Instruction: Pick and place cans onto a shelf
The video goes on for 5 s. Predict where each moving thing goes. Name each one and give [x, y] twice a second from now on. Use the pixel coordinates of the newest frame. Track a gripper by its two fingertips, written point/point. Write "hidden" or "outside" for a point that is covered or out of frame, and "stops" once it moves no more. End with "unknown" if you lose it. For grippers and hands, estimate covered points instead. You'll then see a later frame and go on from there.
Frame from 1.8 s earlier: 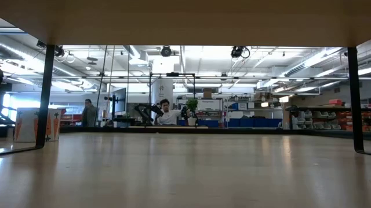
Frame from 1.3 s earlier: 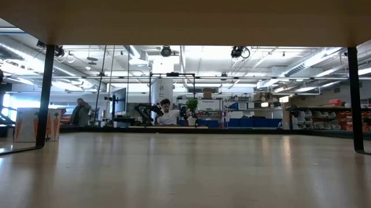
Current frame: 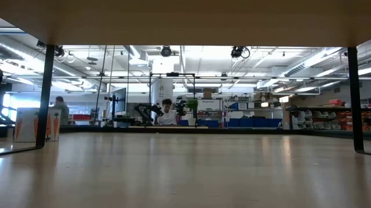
white can with carrot pictures: [37, 125] [37, 125] [37, 125] [64, 121] [98, 115] [126, 101] [147, 106] [158, 122] [160, 126] [163, 126] [163, 126]
left gripper: outside outside [18, 60]/[43, 46] [51, 73]/[69, 65] [92, 91]/[101, 88] [124, 90]/[126, 92] [146, 96]/[148, 97] [157, 114]/[159, 113] [135, 99]/[138, 99] [98, 68]/[103, 69] [74, 56]/[77, 56]
right gripper: outside outside outside outside outside outside outside outside outside [159, 68]/[156, 60] [155, 102]/[156, 98]

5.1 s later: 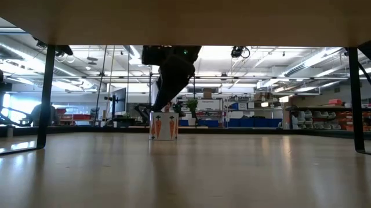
white can with carrot pictures: [163, 126] [163, 126] [166, 107] [176, 42] hidden hidden hidden hidden hidden hidden hidden
left gripper: [70, 55]/[72, 54] [70, 55]/[77, 46] stops
right gripper: [154, 111]/[157, 108] [159, 121]/[161, 119] [163, 105]/[165, 103] [173, 39]/[174, 39] outside outside outside outside outside outside outside

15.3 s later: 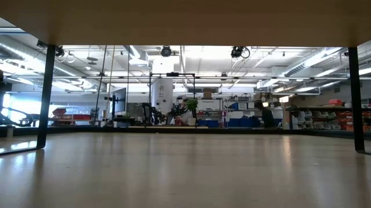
left gripper: outside outside outside outside outside [80, 40]/[104, 48] [80, 42]/[103, 49] [64, 32]/[89, 43] [78, 42]/[100, 50] stops
right gripper: outside outside outside outside outside outside outside [297, 53]/[316, 49] [296, 59]/[315, 54] [293, 55]/[312, 50] [287, 55]/[305, 51]

